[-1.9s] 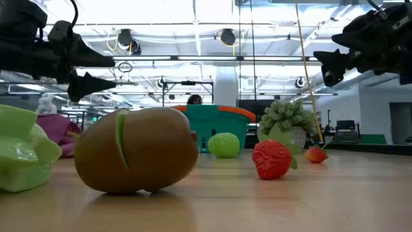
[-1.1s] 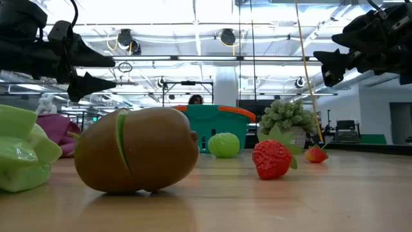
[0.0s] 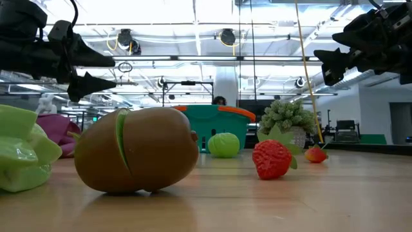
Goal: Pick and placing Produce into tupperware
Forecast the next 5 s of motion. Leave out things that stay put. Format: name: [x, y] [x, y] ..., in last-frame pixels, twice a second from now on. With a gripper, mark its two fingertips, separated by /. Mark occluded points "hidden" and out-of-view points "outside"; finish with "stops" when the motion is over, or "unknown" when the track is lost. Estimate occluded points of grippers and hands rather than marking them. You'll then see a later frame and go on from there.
robot's left gripper: [117, 85]/[115, 64] [116, 87]/[116, 62] [117, 82]/[117, 57] [119, 71]/[117, 46] [118, 46]/[105, 16] [116, 31]/[101, 0] outside outside [109, 6]/outside [108, 8]/outside [105, 11]/outside
robot's right gripper: [331, 45]/[315, 59] [331, 45]/[315, 59] [324, 39]/[310, 52] [327, 24]/[312, 38] outside outside outside outside [324, 26]/[307, 39] [332, 84]/[312, 91] [317, 102]/[301, 107]

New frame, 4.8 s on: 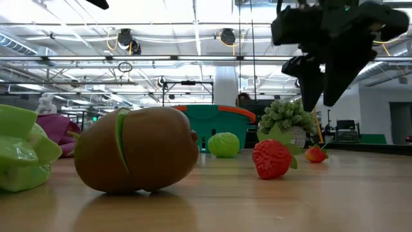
small red toy strawberry: [315, 154] [315, 154] [315, 154] [315, 154] [315, 154] [314, 154] [288, 126] [256, 92] [230, 73] [212, 79] hidden
robot's right gripper: [325, 103]/[307, 108] [314, 103]/[298, 109] [323, 138]/[304, 138] [328, 156]/[308, 154] [328, 159]/[309, 157] [323, 159]/[311, 157] [321, 150]/[312, 149] [284, 107]/[276, 108] [213, 72]/[210, 70] [208, 79]/[208, 79] [208, 110]/[208, 109]

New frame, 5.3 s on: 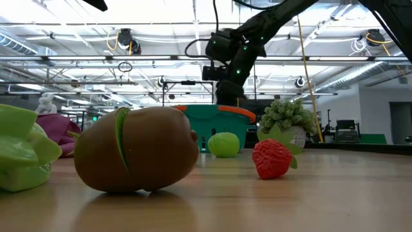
robot's right gripper: [215, 119]/[215, 119] [220, 121]/[219, 121] [222, 126]/[221, 126] [220, 126]/[220, 126] [219, 126]/[219, 126] [217, 116]/[216, 115] [222, 67]/[218, 71] [236, 90]/[227, 95] [237, 108]/[228, 109] [241, 108]/[229, 110] [231, 113]/[220, 114]

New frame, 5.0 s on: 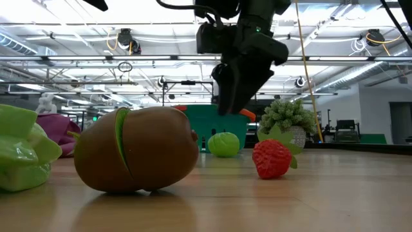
green toy cabbage half: [229, 145] [229, 145] [229, 145] [229, 145] [229, 145] [232, 145] [236, 146] stops
green toy cabbage half: [218, 145] [218, 145] [218, 145] [218, 145] [218, 145] [221, 145] [223, 146] [225, 146] [225, 145] [223, 145] [192, 146]
teal basket with orange handles: [212, 128] [212, 128] [212, 128] [212, 128] [211, 128] [191, 122] [201, 129] stops
robot's right gripper: [231, 113]/[220, 114] [232, 117]/[221, 119] [229, 125]/[220, 125] [230, 131]/[221, 132] [226, 139]/[218, 139] [230, 146]/[221, 145] [231, 142]/[220, 142] [234, 144]/[224, 143] [237, 150]/[227, 148] stops

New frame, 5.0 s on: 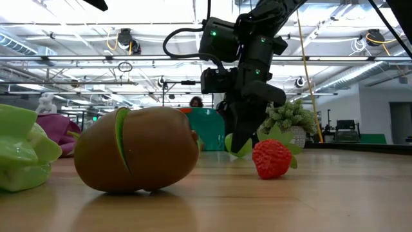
green toy cabbage half: [238, 144] [237, 141] [230, 132] [199, 88] [195, 89] [192, 89] hidden hidden hidden hidden hidden
robot's right gripper: [235, 149]/[229, 148] [231, 146]/[226, 146] [222, 136]/[218, 136] [188, 90]/[186, 88] [186, 77]/[187, 76] [182, 93]/[184, 93] [184, 116]/[186, 116] [188, 119]/[190, 119] [187, 119]/[190, 119] [189, 94]/[191, 95] [207, 99]/[208, 98]

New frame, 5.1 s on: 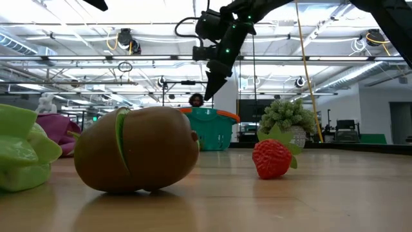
robot's left gripper: [107, 10]/outside [107, 10]/outside [108, 10]/outside [108, 10]/outside [108, 11]/outside [99, 21]/[93, 6] [99, 21]/[89, 9] [97, 23]/[86, 17] stops
robot's right gripper: [208, 99]/[208, 98] [216, 101]/[215, 101] [213, 94]/[209, 96] [212, 118]/[210, 118] [200, 114]/[200, 114] [187, 106]/[195, 111] [174, 99]/[193, 111] [178, 101]/[198, 114] [186, 127]/[206, 138] [176, 120]/[196, 133] [182, 126]/[202, 138]

